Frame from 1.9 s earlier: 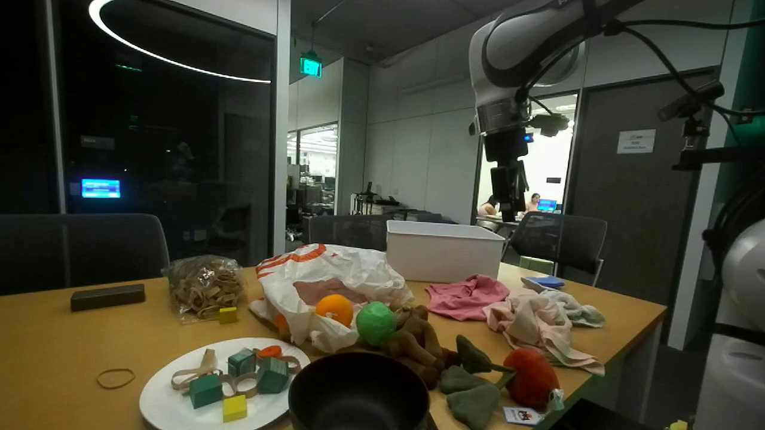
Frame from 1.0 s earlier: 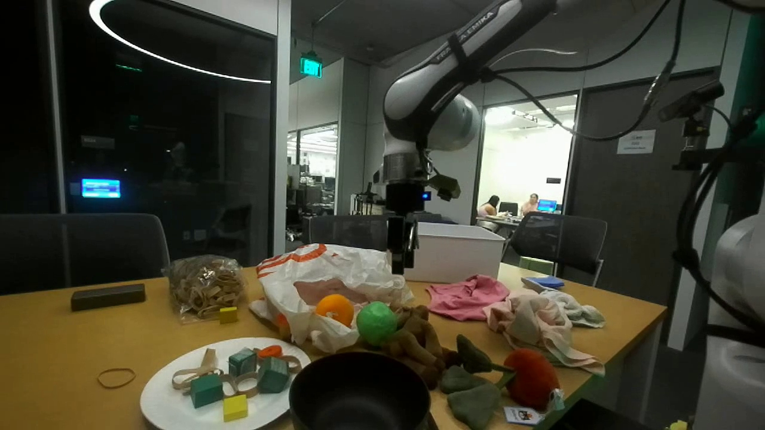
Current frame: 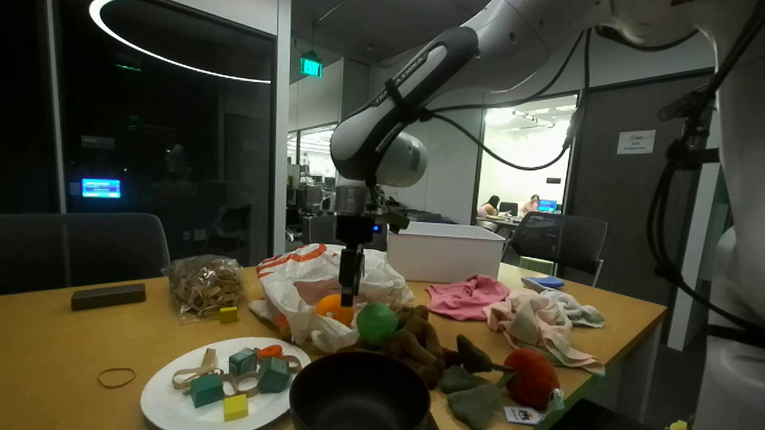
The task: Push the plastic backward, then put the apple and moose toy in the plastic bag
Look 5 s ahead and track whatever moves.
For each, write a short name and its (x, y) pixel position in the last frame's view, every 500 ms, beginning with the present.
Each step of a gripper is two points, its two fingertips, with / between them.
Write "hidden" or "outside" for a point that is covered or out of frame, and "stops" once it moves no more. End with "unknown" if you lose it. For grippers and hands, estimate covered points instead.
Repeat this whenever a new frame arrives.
white plastic bag with orange print: (331, 294) (331, 294) (330, 291) (328, 287) (326, 284) stops
orange fruit: (333, 312) (333, 312) (331, 303) (329, 294) (327, 286) (330, 287) (334, 287) stops
gripper: (353, 294)/(348, 304) (341, 299)/(337, 311) (341, 302)/(339, 310) (337, 293)/(336, 302) (334, 275)/(334, 287) (336, 273)/(335, 289) (336, 259)/(332, 281) (358, 240)/(352, 256) (359, 261)/(355, 272) (363, 275)/(360, 288) (373, 305)/(372, 317)

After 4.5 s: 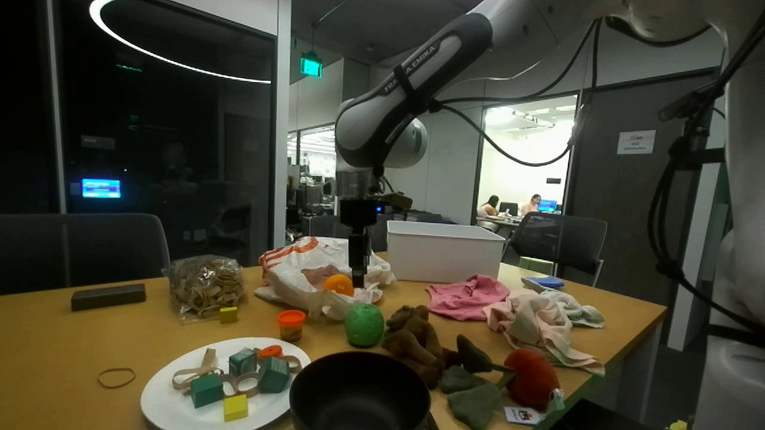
green apple: (365, 325) (365, 325) (365, 324) (362, 301) (351, 277) (336, 265) (329, 253) (330, 256) (335, 267) (335, 275) (334, 278)
gripper: (362, 273)/(359, 286) (373, 303)/(371, 316) (373, 316)/(373, 328) (375, 302)/(374, 311) (360, 263)/(354, 275) (345, 258)/(336, 273) (341, 247)/(329, 261) (343, 254)/(332, 268) (347, 257)/(337, 273) (353, 268)/(341, 287) (352, 241)/(337, 258)

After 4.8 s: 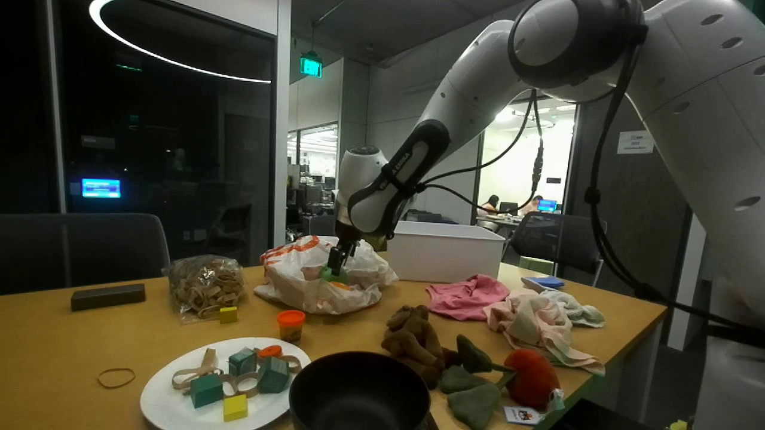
gripper: (350, 256)/(336, 274) (358, 241)/(342, 257) (364, 247)/(353, 267) (367, 259)/(360, 283) (363, 253)/(358, 279) (363, 253)/(358, 278) (361, 265)/(359, 274) (359, 266)/(358, 271) (357, 250)/(355, 256) (356, 244)/(355, 248) (361, 228)/(359, 231)

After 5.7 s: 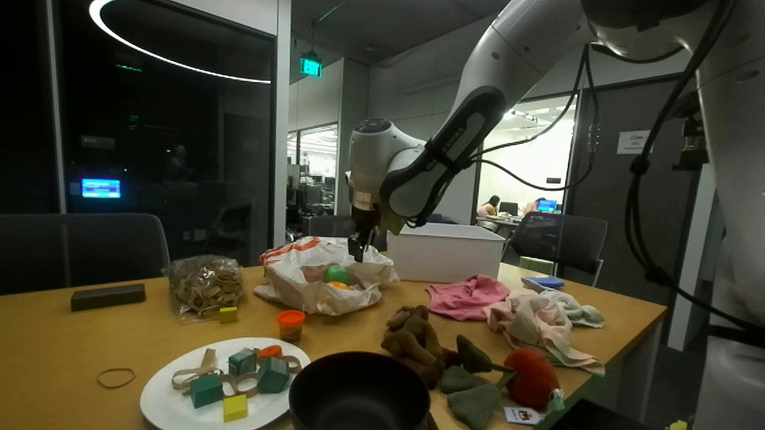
brown plush moose: (416, 344) (416, 344) (416, 344) (416, 344) (415, 344) (413, 343) (409, 338) (391, 305) (373, 273) (355, 253) (346, 259)
gripper: (369, 243)/(359, 258) (388, 263)/(376, 277) (425, 278)/(418, 283) (421, 295)/(418, 303) (429, 316)/(422, 323) (425, 332)/(414, 339) (415, 335)/(409, 339) (395, 310)/(393, 312) (372, 263)/(370, 265) (356, 241)/(353, 243) (343, 250)/(340, 253)

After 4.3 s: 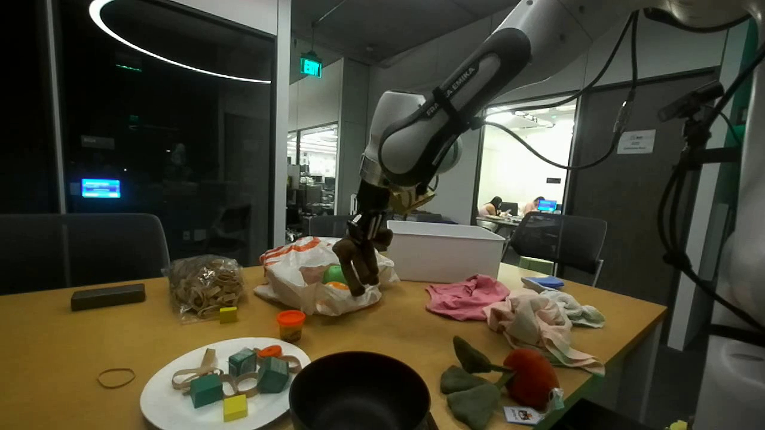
brown plush moose: (361, 256) (344, 250) (348, 276) (350, 277) (351, 278) (349, 278) stops
gripper: (361, 249)/(358, 250) (346, 238)/(342, 240) (344, 276)/(342, 279) (343, 282)/(342, 285) (348, 281)/(348, 285) (339, 279)/(339, 282) (341, 281)/(342, 283) (346, 281)/(349, 286) (354, 268)/(357, 275) (372, 270)/(373, 275) (363, 281)/(369, 288)

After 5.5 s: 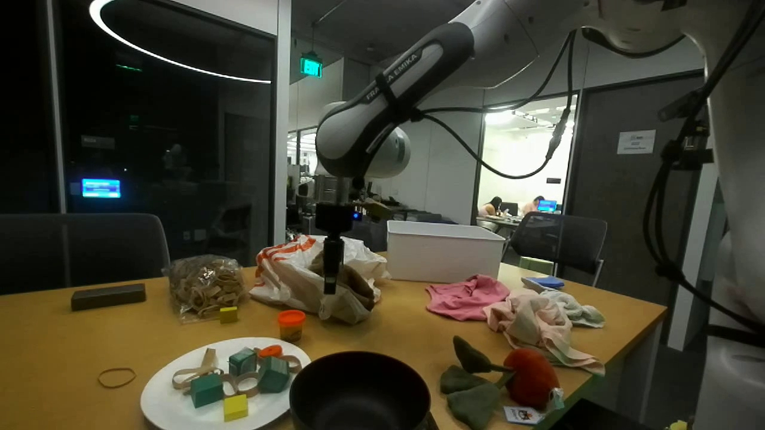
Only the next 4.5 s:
gripper: (331, 277)/(330, 292) (326, 286)/(323, 303) (327, 299)/(325, 308) (331, 304)/(331, 306) (336, 291)/(335, 294) (341, 261)/(340, 264) (342, 270)/(340, 279) (332, 268)/(329, 286) (324, 285)/(322, 304) (320, 298)/(317, 313)

